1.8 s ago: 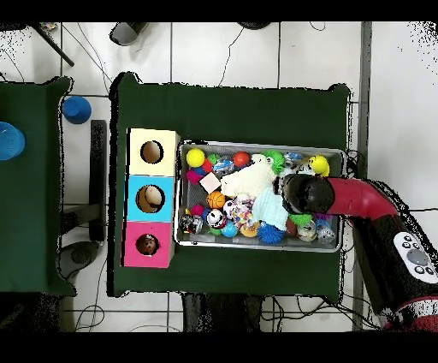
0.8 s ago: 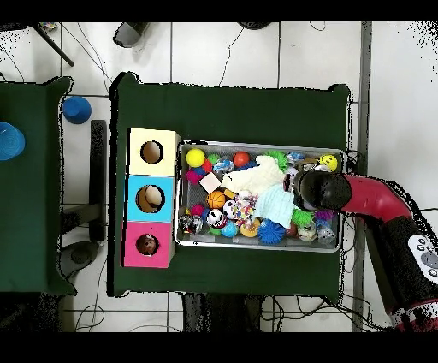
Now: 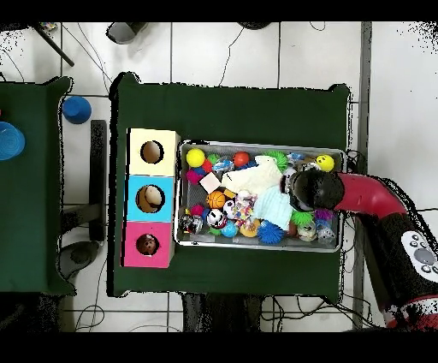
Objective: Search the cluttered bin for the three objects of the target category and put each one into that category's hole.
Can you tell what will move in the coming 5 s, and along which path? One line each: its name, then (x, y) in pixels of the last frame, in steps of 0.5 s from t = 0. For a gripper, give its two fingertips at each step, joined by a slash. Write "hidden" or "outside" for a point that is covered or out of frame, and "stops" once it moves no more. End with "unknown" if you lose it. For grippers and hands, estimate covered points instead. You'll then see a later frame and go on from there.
light blue cloth: (273, 205) (266, 204) (250, 203) (237, 201) (236, 201) (236, 201) (232, 200) (225, 200) (226, 196) (228, 194) (229, 194)
cream cloth: (254, 178) (245, 179) (232, 178) (221, 177) (219, 178) (217, 178) (216, 178) (214, 179) (213, 175) stops
crumpled multicoloured paper: (244, 209) (242, 214) (235, 220) (229, 226) (229, 227) (228, 227) (225, 226) (218, 224) stops
gripper: (290, 184)/(294, 184) (272, 182)/(272, 182) (242, 183)/(242, 183) (229, 189)/(229, 189) (227, 192)/(227, 192) (227, 190)/(227, 190) (223, 190)/(223, 190) (216, 194)/(216, 194) (214, 195)/(219, 196) (210, 194)/(225, 198) (218, 193)/(232, 197)

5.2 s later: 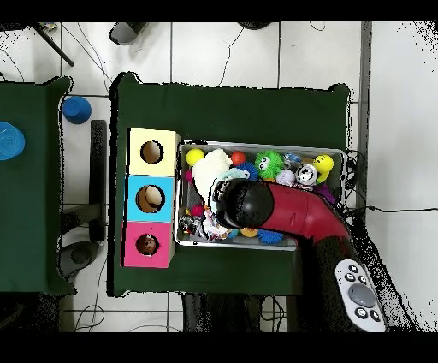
gripper: (229, 192)/(243, 197) (241, 196)/(254, 200) (244, 203)/(257, 206) (250, 207)/(263, 210) (255, 211)/(268, 213) (254, 210)/(267, 211) (252, 205)/(265, 207) (253, 202)/(266, 203) (258, 199)/(270, 200) (264, 200)/(271, 201) (268, 200)/(268, 200)

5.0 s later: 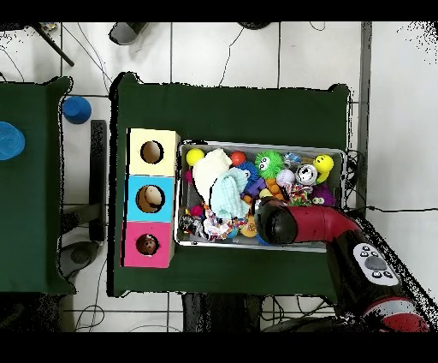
small yellow plush toy: (266, 197) (266, 197) (269, 190) (268, 184) (261, 182) (250, 180) (238, 179) (224, 183) (215, 191) (210, 205) (203, 222)
gripper: (268, 200)/(268, 200) (268, 200)/(268, 200) (270, 194)/(270, 194) (269, 187)/(269, 187) (264, 184)/(264, 185) (251, 186)/(252, 186) (239, 184)/(240, 184) (226, 187)/(227, 187) (216, 196)/(217, 196) (211, 211)/(212, 211) (205, 228)/(206, 228)

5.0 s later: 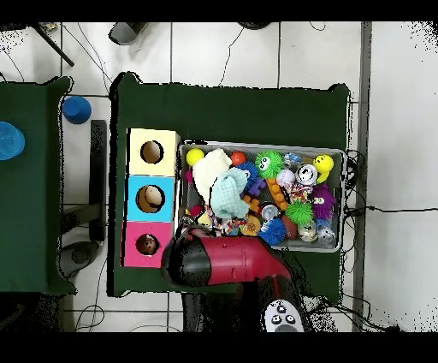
small yellow plush toy: (203, 222) (190, 233) (183, 233) (180, 235) (171, 239) (161, 239) (158, 238) (157, 240) (153, 242) (146, 247) (146, 247)
gripper: (205, 228)/(206, 228) (192, 238)/(193, 238) (185, 238)/(185, 238) (181, 240)/(182, 241) (175, 244)/(175, 244) (164, 244)/(164, 244) (161, 243)/(162, 243) (161, 246)/(161, 246) (153, 248)/(154, 248) (148, 254)/(148, 254) (146, 252)/(147, 252)

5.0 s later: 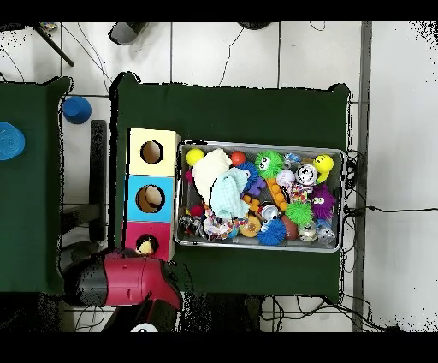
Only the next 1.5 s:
gripper: (147, 253)/(147, 253) (140, 247)/(153, 250) (140, 247)/(154, 250) (149, 239)/(163, 242)

